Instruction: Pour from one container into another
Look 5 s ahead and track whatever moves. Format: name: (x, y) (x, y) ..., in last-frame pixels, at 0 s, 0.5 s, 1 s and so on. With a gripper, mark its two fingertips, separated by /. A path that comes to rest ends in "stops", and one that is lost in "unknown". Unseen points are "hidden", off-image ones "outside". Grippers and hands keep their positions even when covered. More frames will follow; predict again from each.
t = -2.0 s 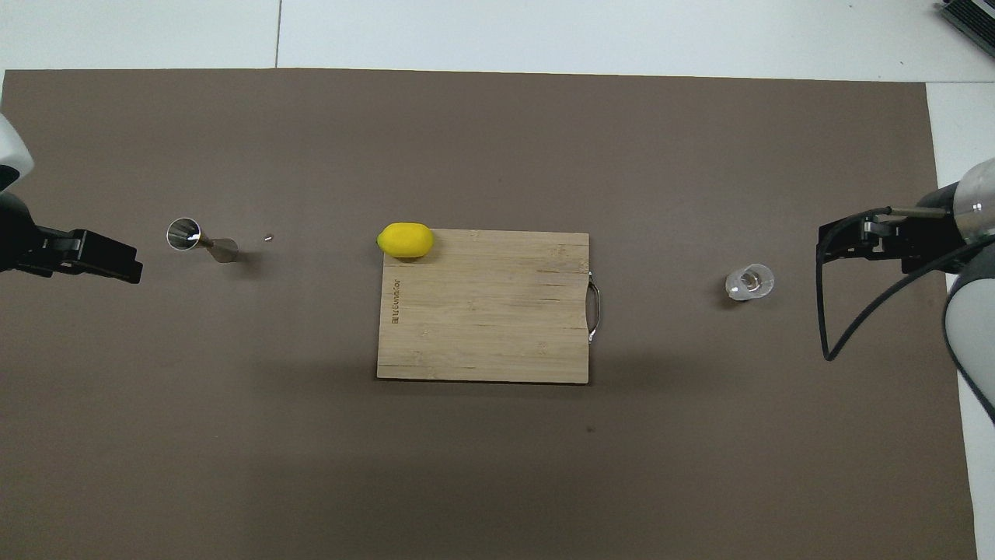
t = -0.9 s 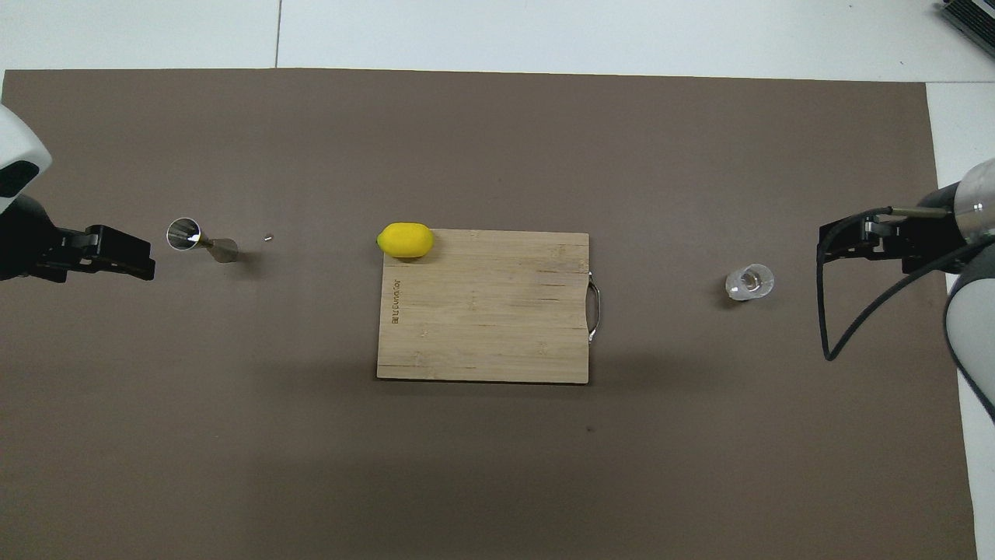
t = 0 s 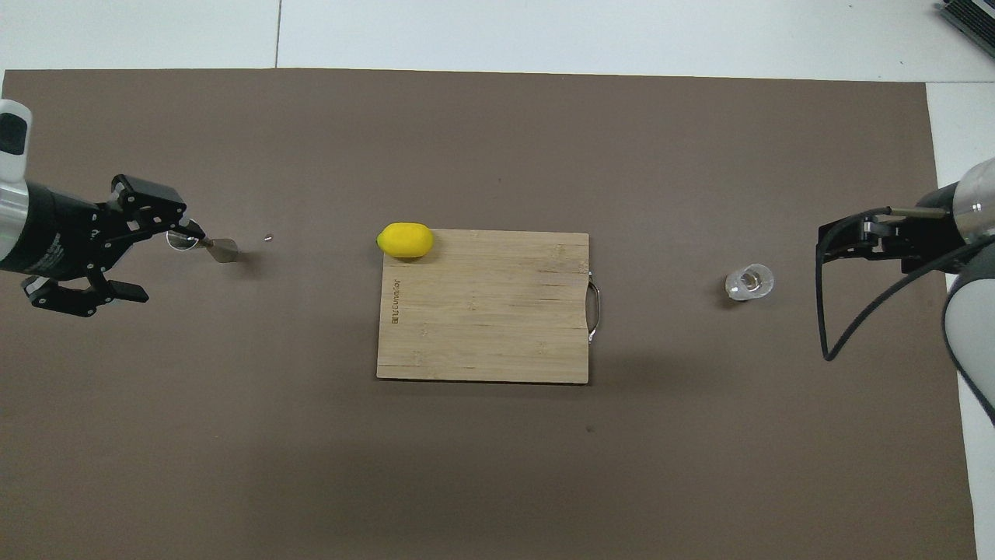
steel jigger: (201, 240) (201, 240) (201, 240) (201, 240) (201, 240) (201, 240) (201, 240) (204, 228) (258, 197) (381, 207) (468, 241)
robot's left gripper: (182, 211)/(150, 282) (123, 175)/(145, 243) (130, 213)/(158, 266) (146, 224)/(176, 271) (167, 213)/(199, 257) (171, 214)/(202, 254) (179, 219)/(201, 247) (172, 217)/(191, 238) (242, 175)/(257, 205) (426, 189)/(440, 222) (514, 240)/(529, 271)
robot's right gripper: (903, 263)/(823, 254) (901, 270)/(825, 236) (870, 283)/(823, 223) (830, 293)/(804, 234) (793, 294)/(777, 238) (786, 302)/(774, 248) (775, 309)/(765, 257) (771, 317)/(759, 265) (768, 317)/(757, 265) (764, 319)/(753, 268) (754, 316)/(746, 263)

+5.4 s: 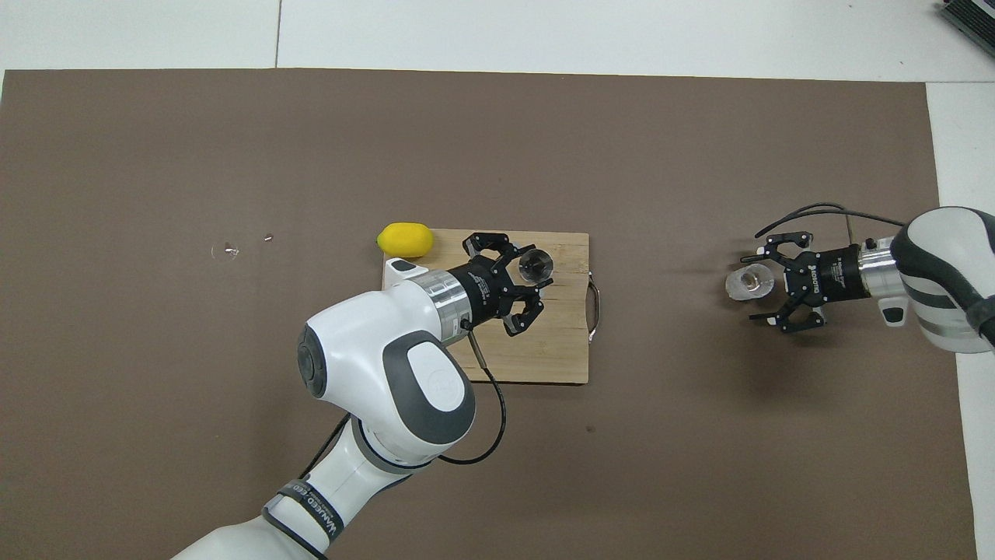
clear shot glass: (749, 283) (749, 283) (749, 283) (749, 283) (718, 270) (668, 248) (622, 232) (587, 230) (563, 234) (557, 244) (555, 248)
robot's left gripper: (532, 247)/(548, 276) (533, 246)/(551, 279) (531, 218)/(559, 275) (499, 172)/(525, 240) (375, 130)/(387, 202) (274, 125)/(260, 193) (179, 176)/(113, 215) (144, 258)/(60, 254) (140, 289)/(55, 283) (120, 280)/(31, 275) (121, 283)/(33, 278)
robot's right gripper: (751, 315)/(742, 263) (748, 312)/(740, 267) (743, 303)/(738, 265) (741, 298)/(737, 270) (722, 280)/(719, 250) (674, 258)/(673, 226) (622, 256)/(621, 224) (584, 254)/(585, 221) (572, 253)/(572, 220) (574, 263)/(570, 230) (576, 263)/(569, 231)

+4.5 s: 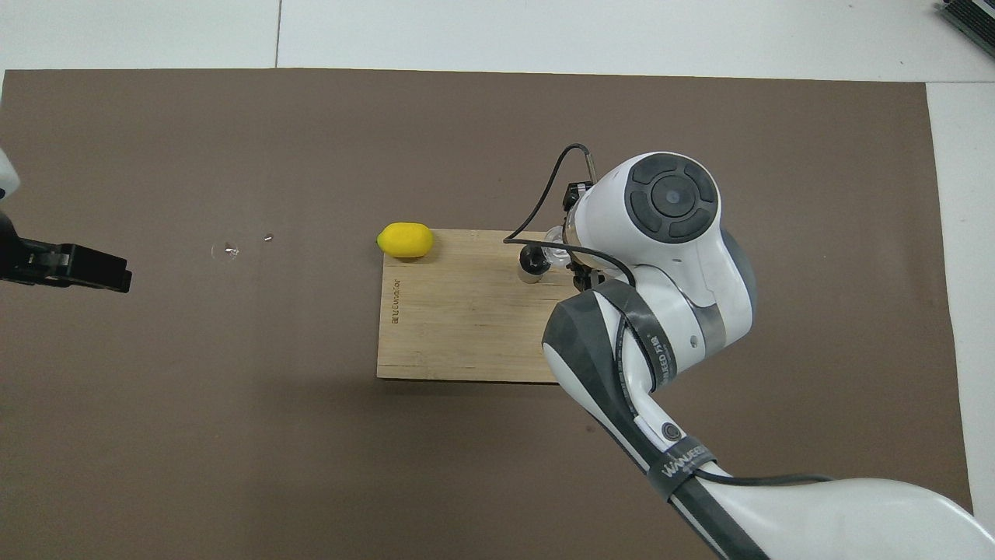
clear shot glass: (557, 244) (555, 249) hidden hidden hidden hidden hidden (575, 243) (614, 246) (665, 260) (698, 274)
robot's right gripper: (574, 263)/(570, 230) (576, 263)/(569, 231) (578, 262)/(567, 231) (578, 259)/(565, 228) (578, 259)/(564, 228) (578, 261)/(564, 230) (578, 262)/(567, 230) (580, 264)/(572, 232) (619, 260)/(615, 229) (659, 277)/(655, 248) (710, 292)/(705, 263)

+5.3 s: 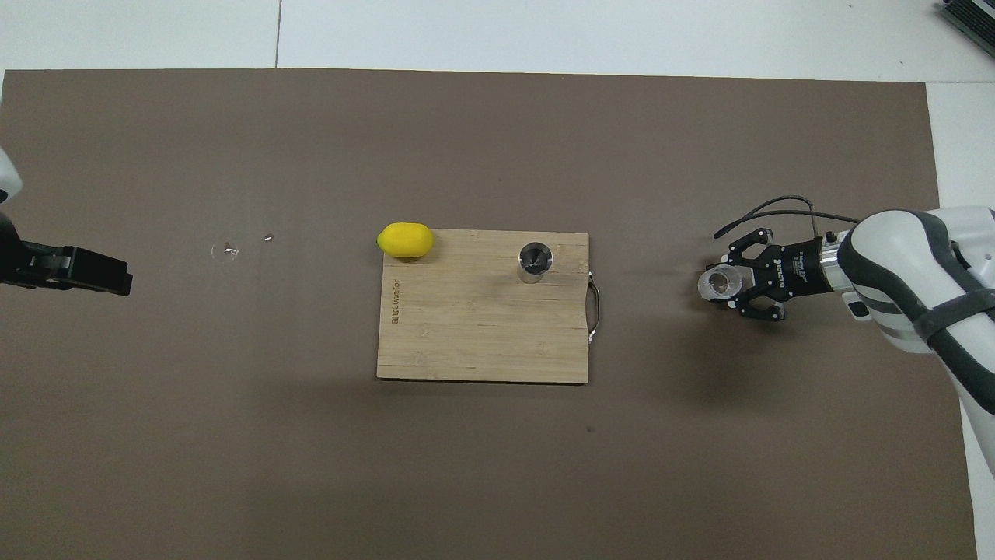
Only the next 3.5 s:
robot's right gripper: (714, 297)/(709, 269) (730, 308)/(723, 259) (792, 311)/(773, 260) (808, 297)/(763, 265) (787, 275)/(727, 258) (860, 251)/(786, 234) (857, 260)/(778, 245) (886, 272)/(803, 264)

